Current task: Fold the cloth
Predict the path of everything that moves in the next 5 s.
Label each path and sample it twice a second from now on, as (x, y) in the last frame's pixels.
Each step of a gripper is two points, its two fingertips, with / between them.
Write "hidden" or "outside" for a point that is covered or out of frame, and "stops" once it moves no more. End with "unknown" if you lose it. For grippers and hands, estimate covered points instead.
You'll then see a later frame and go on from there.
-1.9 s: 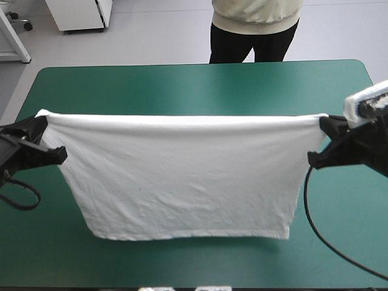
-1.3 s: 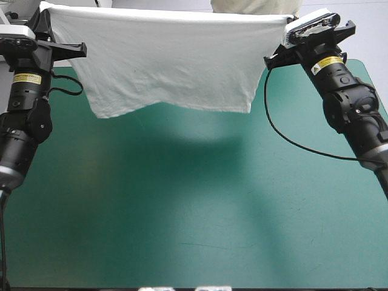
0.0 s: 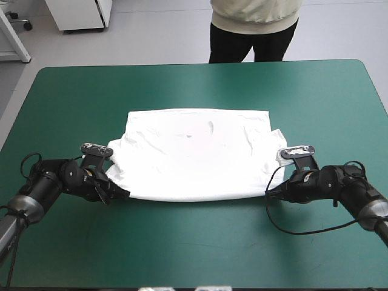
left gripper: (109, 179)/(112, 181) (109, 171)/(116, 179) (110, 158)/(114, 170) (112, 139)/(106, 151) (118, 139)/(112, 149) (118, 140)/(116, 144) (121, 134)/(120, 137) (145, 144)/(143, 147) (170, 155)/(167, 158) (152, 142)/(152, 149) (132, 127)/(135, 139)
right gripper: (283, 184)/(281, 187) (288, 177)/(282, 186) (292, 169)/(284, 182) (295, 159)/(286, 176) (292, 158)/(284, 175) (292, 157)/(284, 173) (292, 158)/(284, 174) (292, 158)/(284, 174) (292, 158)/(284, 174) (285, 151)/(281, 165) (279, 144)/(278, 156)

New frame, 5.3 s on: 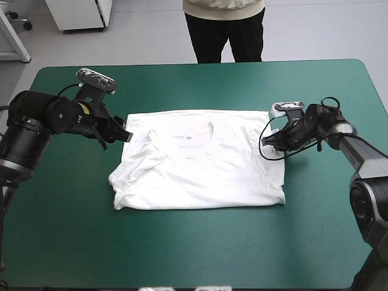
left gripper: (119, 118)/(124, 132) (114, 117)/(119, 132) (113, 119)/(118, 133) (111, 121)/(116, 136) (109, 130)/(112, 145) (116, 175)/(115, 194) (123, 188)/(120, 204) (126, 195)/(122, 203) (127, 196)/(124, 200) (127, 197)/(124, 200) (115, 200)/(113, 204)
right gripper: (275, 139)/(276, 150) (280, 142)/(279, 146) (261, 143)/(261, 146) (247, 143)/(251, 152) (247, 138)/(253, 155) (261, 144)/(265, 160) (265, 150)/(268, 165) (273, 158)/(276, 176) (281, 178)/(285, 196) (277, 196)/(280, 206) (283, 209)/(283, 212)

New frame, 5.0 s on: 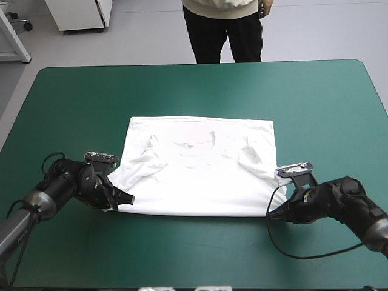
white T-shirt: (198, 169) (201, 165) (204, 154) (203, 152) stops
left gripper: (115, 201)/(113, 205) (115, 182)/(115, 185) (133, 140)/(130, 143) (137, 134)/(135, 137) (140, 110)/(133, 123) (161, 124)/(156, 134) (183, 139)/(179, 145) (197, 149)/(195, 152) stops
right gripper: (283, 210)/(283, 214) (295, 188)/(293, 191) (285, 149)/(285, 152) (278, 139)/(279, 142) (280, 115)/(286, 132) (285, 127)/(288, 142) (290, 139)/(290, 153) (288, 142)/(288, 160) (277, 144)/(276, 158) (271, 148)/(271, 152) (270, 142)/(270, 147)

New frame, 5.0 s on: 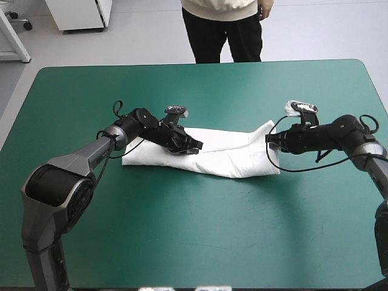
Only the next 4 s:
white T-shirt: (203, 150) (188, 143) (168, 146) (162, 151) (162, 151) (162, 151) (205, 147) (256, 141) (308, 136)
left gripper: (197, 149)/(195, 152) (130, 74)/(129, 78) (86, 57)/(85, 64) (88, 58)/(87, 64) (89, 58)/(88, 65) (90, 58)/(89, 65) (92, 59)/(91, 65) (95, 59)/(94, 66) (98, 59)/(97, 66)
right gripper: (270, 142)/(270, 146) (224, 116)/(225, 121) (157, 129)/(159, 132) (129, 149)/(132, 153) (161, 140)/(163, 147) (192, 131)/(195, 141) (239, 128)/(241, 137) (290, 126)/(291, 132) (340, 123)/(341, 128)

